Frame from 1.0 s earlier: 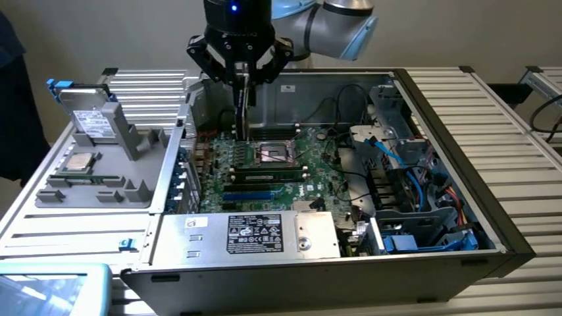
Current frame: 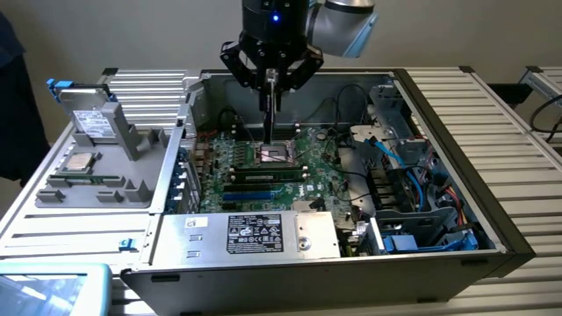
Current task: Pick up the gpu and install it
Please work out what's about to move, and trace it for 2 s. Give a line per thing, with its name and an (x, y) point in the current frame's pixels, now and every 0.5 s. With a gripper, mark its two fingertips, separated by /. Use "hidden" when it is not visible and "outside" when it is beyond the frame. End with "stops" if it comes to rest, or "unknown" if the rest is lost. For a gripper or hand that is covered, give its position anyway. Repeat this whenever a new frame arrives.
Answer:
gripper: (276, 106)/(264, 105) (285, 108)/(273, 108) (290, 110)/(278, 110) stops

